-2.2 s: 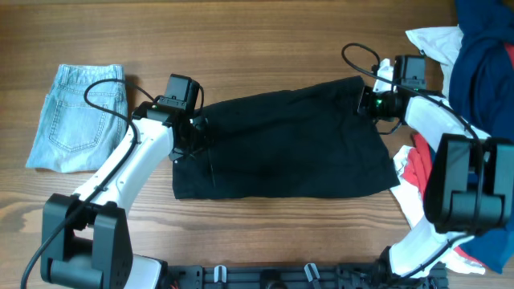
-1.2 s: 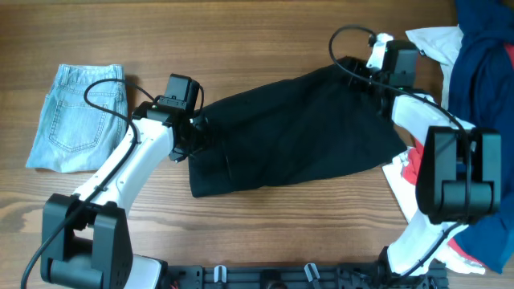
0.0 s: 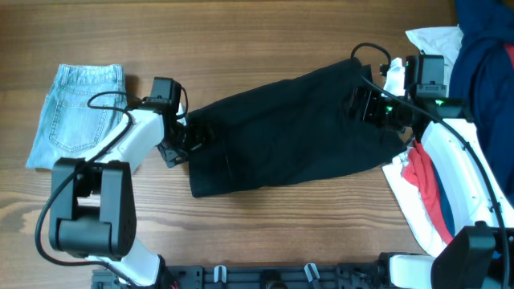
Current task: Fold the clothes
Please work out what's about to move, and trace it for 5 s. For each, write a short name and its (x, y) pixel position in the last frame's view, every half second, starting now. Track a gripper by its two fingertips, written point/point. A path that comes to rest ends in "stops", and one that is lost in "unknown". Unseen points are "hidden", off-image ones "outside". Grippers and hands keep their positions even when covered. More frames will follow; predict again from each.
black shorts: (299, 135) (300, 135) (258, 138) (242, 133) (240, 132) (250, 130) (264, 130) (266, 132) (265, 134) (265, 135) (295, 124)
robot's left gripper: (188, 160)/(217, 142) (209, 156)/(209, 156) (165, 157)/(166, 157) (175, 133)/(175, 133) (178, 122)/(179, 121) (200, 117)/(201, 116) (243, 110)/(245, 108) (262, 114)/(277, 104) (221, 121)/(238, 110) (214, 159)/(229, 150) (232, 168)/(248, 162)
robot's right gripper: (341, 104)/(374, 113) (341, 105)/(374, 115) (308, 130)/(329, 130) (247, 157)/(247, 157) (220, 166)/(223, 165) (318, 126)/(321, 127) (316, 144)/(318, 144) (304, 151)/(304, 151) (321, 122)/(325, 122) (265, 117)/(274, 114) (307, 103)/(313, 106)

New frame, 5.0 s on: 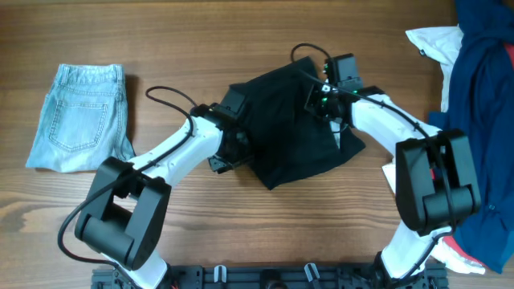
black shorts: (295, 124) (297, 126) (297, 126) (295, 129) (291, 135) (289, 135) (296, 141) (300, 145) (301, 146) (316, 151) (227, 128)
robot's left gripper: (232, 168)/(248, 162) (225, 83)/(242, 77) (239, 81)/(256, 77) (238, 139)/(238, 139) (238, 178)/(239, 178) (221, 117)/(240, 112) (238, 144)/(250, 141) (240, 164)/(253, 162) (236, 133)/(267, 127) (278, 144)/(294, 143) (188, 128)/(189, 128)
robot's right gripper: (307, 103)/(313, 106) (316, 106)/(327, 109) (306, 145)/(317, 148) (313, 149)/(325, 152) (344, 112)/(364, 114) (294, 91)/(296, 90) (282, 83)/(286, 83) (280, 91)/(291, 90) (314, 93)/(341, 93) (316, 100)/(343, 100) (317, 105)/(344, 106)

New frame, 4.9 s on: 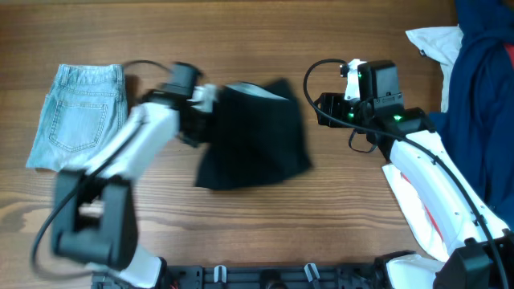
black shorts: (254, 135) (122, 100) (98, 98) (91, 104) stops
robot's left gripper: (226, 136)/(227, 136) (92, 98)/(95, 97) (60, 94)/(63, 93) (27, 107)/(45, 101) (21, 115)/(56, 91) (135, 153)/(165, 131) (150, 158)/(195, 162) (139, 170)/(186, 175) stops
robot's right gripper: (317, 105)/(344, 105) (318, 106)/(343, 106) (318, 106)/(343, 106) (318, 108)/(344, 108) (313, 110)/(349, 111) (318, 123)/(356, 124) (332, 141)/(376, 142) (339, 154)/(382, 156) (337, 153)/(380, 156) (366, 141)/(412, 138) (362, 146)/(409, 138)

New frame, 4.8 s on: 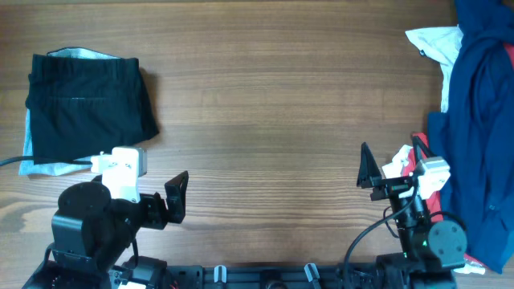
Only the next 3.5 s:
robot's left gripper: (138, 170)/(186, 175) (138, 170)/(186, 175) (138, 170)/(186, 175) (135, 173)/(183, 177) (135, 175)/(177, 173) (135, 147)/(177, 150) (140, 153)/(181, 154) (139, 153)/(180, 154)
robot's right gripper: (365, 144)/(412, 137) (352, 152)/(395, 144) stops

